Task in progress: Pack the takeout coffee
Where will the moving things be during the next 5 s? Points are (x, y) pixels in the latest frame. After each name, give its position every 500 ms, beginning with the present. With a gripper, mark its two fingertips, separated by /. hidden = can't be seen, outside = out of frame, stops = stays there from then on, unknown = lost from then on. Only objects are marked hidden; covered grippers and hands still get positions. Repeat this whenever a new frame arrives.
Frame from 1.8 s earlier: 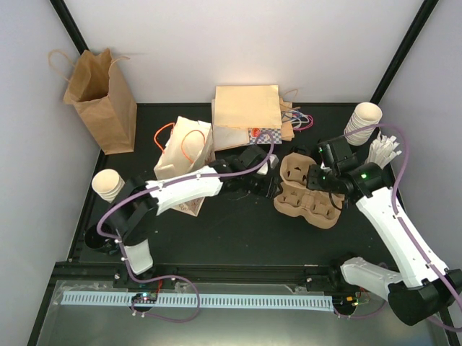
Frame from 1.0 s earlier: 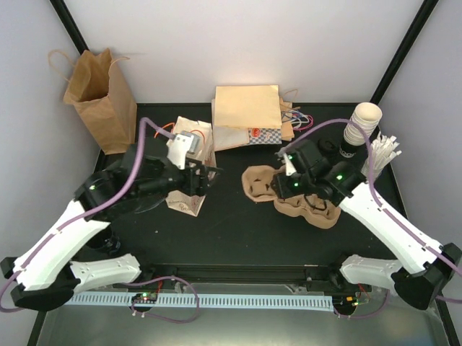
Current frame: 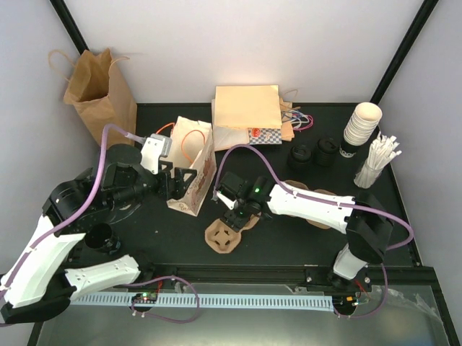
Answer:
stack of pulp cup carriers: (307, 206) (307, 206) (307, 206) (307, 206) (319, 211) (355, 217) (360, 218) (360, 216) (366, 216) (369, 217) (371, 217)
robot's left gripper: (172, 165)/(195, 172) (173, 168)/(197, 174) (177, 170)/(200, 177) (178, 172)/(201, 179) (181, 172)/(203, 179) (184, 173)/(206, 180) (184, 173)/(206, 180) (188, 172)/(209, 179) stops
robot's right gripper: (227, 224)/(239, 207) (230, 203)/(245, 189) (246, 181)/(246, 181) (255, 183)/(255, 183) (282, 194)/(282, 194) (318, 199)/(318, 199) (320, 194)/(320, 194) (306, 204)/(306, 204) (323, 207)/(323, 207) (316, 192)/(316, 192) (276, 187)/(279, 186)

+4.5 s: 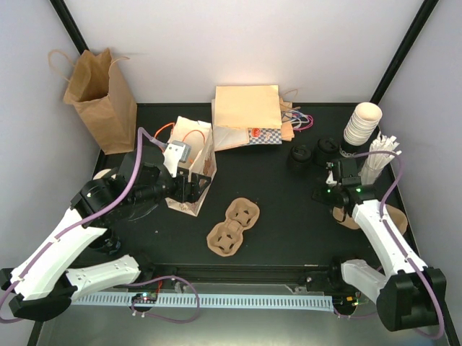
brown pulp cup carrier: (233, 227) (233, 227) (233, 227) (233, 227) (233, 227) (233, 227) (233, 227) (233, 226) (231, 217) (249, 205) (258, 192)
robot's left gripper: (188, 172)/(210, 179) (190, 171)/(212, 177) (188, 168)/(211, 175) (172, 159)/(197, 166) (149, 159)/(176, 161) (137, 162)/(166, 163) (135, 162)/(164, 164) (135, 162)/(164, 164) (135, 162)/(164, 164) (129, 161)/(159, 162) (131, 154)/(161, 154)
robot's right gripper: (314, 192)/(315, 192) (276, 186)/(279, 185) (279, 175)/(292, 173) (254, 194)/(274, 183) (236, 217)/(251, 200) (230, 231)/(241, 216) (231, 233)/(241, 219) (232, 232)/(239, 222) (231, 221)/(238, 213) (247, 209)/(255, 201) (257, 194)/(267, 187)

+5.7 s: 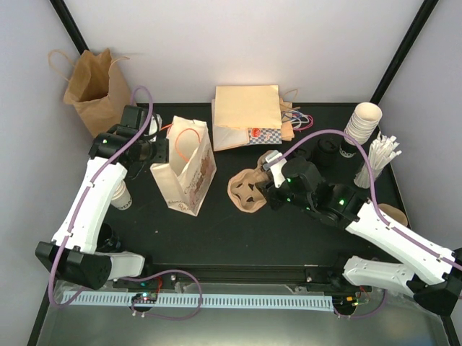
brown pulp cup carrier: (258, 182) (258, 182) (258, 168) (258, 155) (240, 165) (236, 179) (239, 190) (238, 183) (242, 175) (245, 167) (248, 163)
cream paper bag with orange handles: (185, 166) (188, 166) (202, 173) (216, 180) (223, 188) (227, 192) (227, 192) (227, 188) (228, 192) (229, 195) (230, 198)
robot's left gripper: (149, 152)/(167, 152) (165, 152)/(165, 152) (181, 156)/(181, 156) (199, 166)/(199, 166) (205, 172)/(205, 172) (208, 177)/(208, 177) (208, 176)/(208, 176) (209, 178)/(209, 178) (209, 180)/(209, 180) stops
robot's right gripper: (257, 185)/(266, 178) (257, 185)/(266, 178) (263, 171)/(272, 164) (257, 157)/(265, 149) (242, 161)/(247, 154) (239, 177)/(241, 172) (242, 188)/(243, 184) (242, 182)/(245, 179) (244, 173)/(246, 171) (250, 168)/(252, 167) (256, 163)/(258, 163)

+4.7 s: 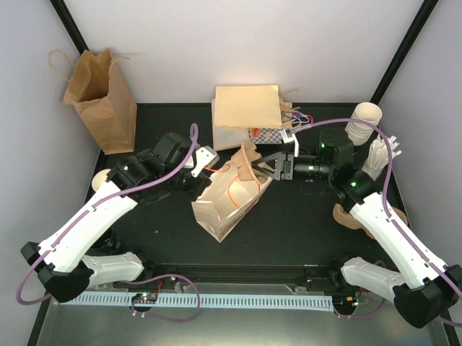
brown pulp cup carrier: (246, 163) (250, 163) (250, 178) (244, 186) (241, 189) (241, 188) (236, 186) (234, 187) (236, 185) (234, 183) (233, 180)
robot's left gripper: (209, 183)/(209, 183) (209, 183)/(209, 183) (213, 180)/(213, 180) (216, 178)/(216, 178) (212, 176)/(219, 180) (196, 172)/(219, 187) (196, 167)/(214, 179) (207, 163)/(214, 166) (204, 170)/(204, 170) stops
robot's right gripper: (253, 165)/(255, 164) (256, 166)/(258, 166) (254, 180)/(258, 179) (250, 187)/(255, 184) (246, 188)/(251, 185) (244, 187)/(250, 183) (240, 185)/(247, 181) (240, 185)/(246, 180) (243, 181)/(250, 176) (243, 179)/(249, 174) (242, 176)/(249, 172)

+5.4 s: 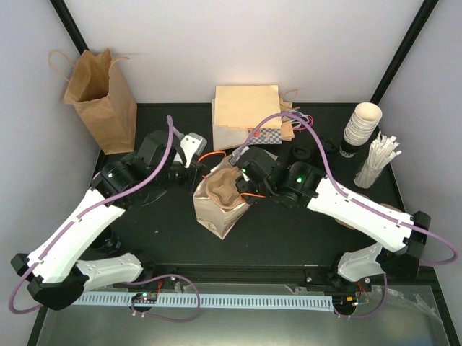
brown pulp cup carrier: (232, 183) (242, 181) (242, 186) (235, 195) (229, 195) (225, 196) (223, 193) stops
robot's left gripper: (205, 169)/(205, 169) (203, 167)/(203, 167) (201, 167)/(201, 167) (209, 167)/(209, 167) (209, 167)/(209, 167) (193, 166)/(203, 171) (194, 190)/(201, 198) (215, 205)/(218, 213) (226, 197)/(231, 204) (225, 191)/(231, 199) (233, 197)/(234, 198)
robot's right gripper: (239, 182)/(246, 177) (253, 177)/(260, 173) (251, 181)/(258, 176) (238, 197)/(243, 190) (231, 198)/(235, 191) (231, 197)/(235, 189) (227, 193)/(232, 187) stops

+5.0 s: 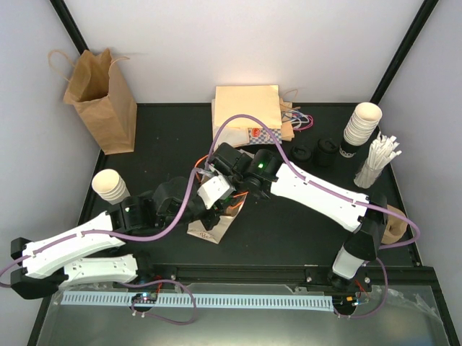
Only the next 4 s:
brown pulp cup carrier: (222, 192) (220, 192) (218, 193) (218, 195) (218, 199) (219, 202) (221, 205) stops
robot's left gripper: (234, 198)/(235, 198) (240, 205)/(240, 205) (248, 210)/(248, 210) (253, 220)/(253, 220) (254, 225)/(255, 227) (240, 204)/(243, 211) (186, 173)/(196, 180) (172, 172)/(188, 178) (199, 186)/(209, 192)
robot's right gripper: (223, 193)/(228, 187) (223, 192)/(228, 186) (222, 193)/(227, 187) (222, 197)/(227, 190) (222, 201)/(227, 194) (226, 206)/(230, 200) (225, 206)/(229, 200) (225, 206)/(229, 200) (226, 203)/(231, 196)

